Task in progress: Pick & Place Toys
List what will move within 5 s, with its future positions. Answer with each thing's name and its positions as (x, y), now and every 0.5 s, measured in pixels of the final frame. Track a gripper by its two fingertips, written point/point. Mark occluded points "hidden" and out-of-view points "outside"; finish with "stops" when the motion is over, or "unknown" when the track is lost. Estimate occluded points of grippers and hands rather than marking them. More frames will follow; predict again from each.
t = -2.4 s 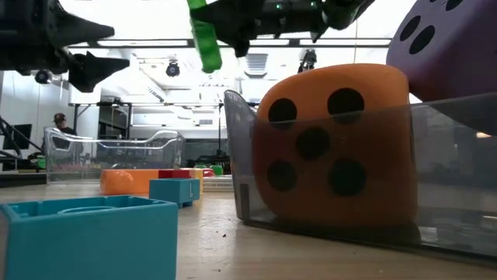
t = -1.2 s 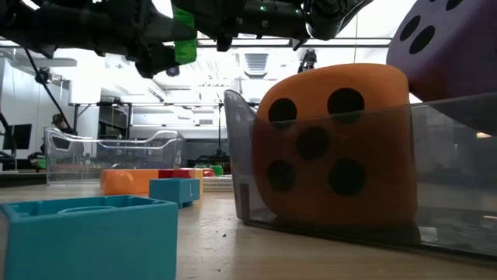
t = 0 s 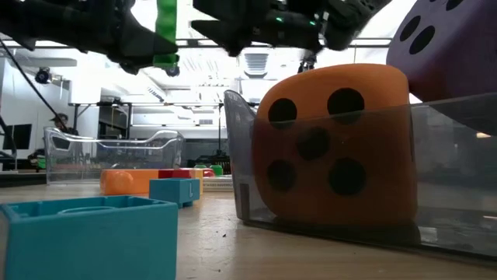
long green toy block: (165, 33) (152, 78) (147, 118) (141, 149) (136, 152) (130, 163) (125, 174) stops
long orange toy block: (134, 182) (134, 182) (134, 182) (134, 182) (134, 182) (134, 182) (134, 182) (135, 182) (137, 182) (148, 156) (172, 91)
robot's left gripper: (178, 57)/(176, 50) (156, 102)/(159, 99) (144, 142)/(151, 139) (137, 148)/(154, 141) (160, 105)/(168, 91) (156, 120)/(160, 99) (151, 155)/(160, 143) (140, 183)/(149, 182) (133, 188)/(137, 189) (149, 167)/(151, 166) (182, 87)/(179, 77)
robot's right gripper: (195, 10)/(194, 30) outside/(250, 12) outside/(256, 13) outside/(253, 19) outside/(254, 20) (265, 6)/(253, 26) (265, 12)/(252, 31) (265, 13)/(252, 32) (265, 15)/(252, 34) (265, 15)/(252, 34) (271, 14)/(257, 31)

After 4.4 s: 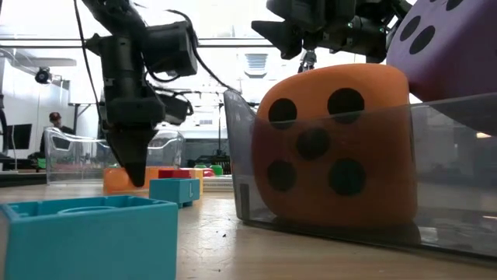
long orange toy block: (138, 180) (174, 91) (167, 90) (160, 110) (145, 126) (147, 139) (149, 154) (155, 175) stops
robot's left gripper: (138, 184)/(140, 184) (179, 99)/(178, 91) (172, 98)/(173, 90) (163, 115)/(168, 111) (147, 129)/(155, 128) (148, 147)/(156, 146) (148, 150)/(162, 149) (160, 131)/(176, 126) (183, 106)/(189, 90) (183, 95)/(177, 67) (175, 107)/(180, 67)

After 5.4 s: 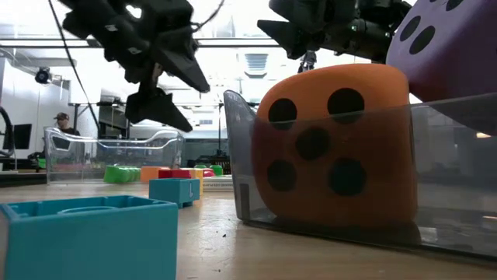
small yellow toy block: (191, 182) (191, 182) (191, 182) (191, 182) (189, 182) (188, 181) (199, 146) (178, 108) (156, 110) (144, 159) (144, 172)
robot's left gripper: (190, 131)/(207, 95) (183, 163)/(211, 141) (189, 170)/(216, 152) (177, 184)/(202, 171) (172, 197)/(195, 188) (178, 194)/(185, 192) (187, 168)/(192, 165) (180, 106)/(180, 100) (156, 117)/(160, 114) (134, 136)/(144, 132) (146, 119)/(158, 108)

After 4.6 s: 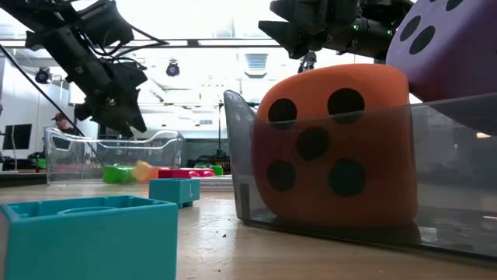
small red toy block: (174, 183) (174, 183) (174, 183) (174, 183) (174, 183) (176, 182) (172, 179) (175, 137) (174, 90) (141, 118) (128, 142)
robot's left gripper: (133, 136)/(146, 131) (152, 110)/(160, 97) (169, 102)/(160, 85) (191, 119)/(162, 112) (190, 165)/(153, 171) (194, 178)/(166, 187) (182, 181)/(174, 184) (179, 135)/(173, 136) (171, 90)/(170, 86) (137, 120)/(140, 119) (123, 134)/(132, 131)

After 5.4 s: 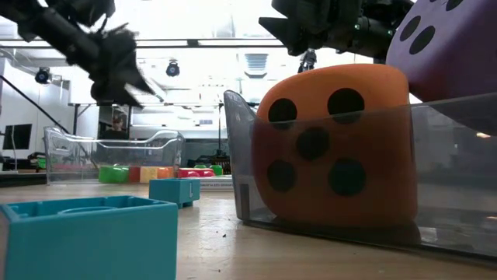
small teal toy block: (174, 192) (174, 192) (174, 192) (174, 192) (176, 192) (176, 191) (175, 166) (183, 92) (172, 79) (146, 115) (131, 141)
robot's left gripper: (146, 107)/(155, 93) (188, 85)/(175, 64) (197, 127)/(170, 117) (196, 165)/(160, 157) (198, 188)/(170, 192) (191, 189)/(181, 191) (186, 170)/(176, 170) (202, 55)/(196, 45) (176, 85)/(176, 79) (145, 119)/(149, 118) (132, 142)/(142, 141)
robot's right gripper: (270, 13)/(259, 29) (271, 8)/(260, 25) outside/(269, 16) outside/(304, 3) outside/(299, 12) stops

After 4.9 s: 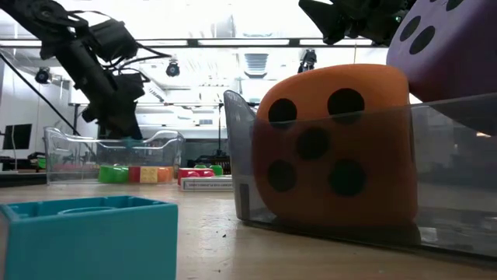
small teal toy block: (131, 141) (129, 142) (130, 136) (134, 129) (139, 123) (144, 122) (143, 123) (140, 129) (142, 148) (154, 164) (162, 175)
robot's left gripper: (133, 141)/(141, 140) (130, 140)/(143, 139) (131, 135)/(141, 136) (141, 127)/(144, 127) (142, 125)/(151, 123) (148, 123)/(150, 121) (148, 124)/(149, 122) (147, 126)/(144, 125) (146, 150)/(140, 150) (173, 114)/(169, 106) (190, 109)/(187, 94)
robot's right gripper: outside/(299, 12) outside/(299, 13) outside/(298, 14) outside/(298, 14) outside/(298, 15) outside/(298, 16) outside/(298, 16) (303, 10)/(293, 25) (255, 37)/(253, 49) (247, 45)/(246, 55) (248, 42)/(247, 53)

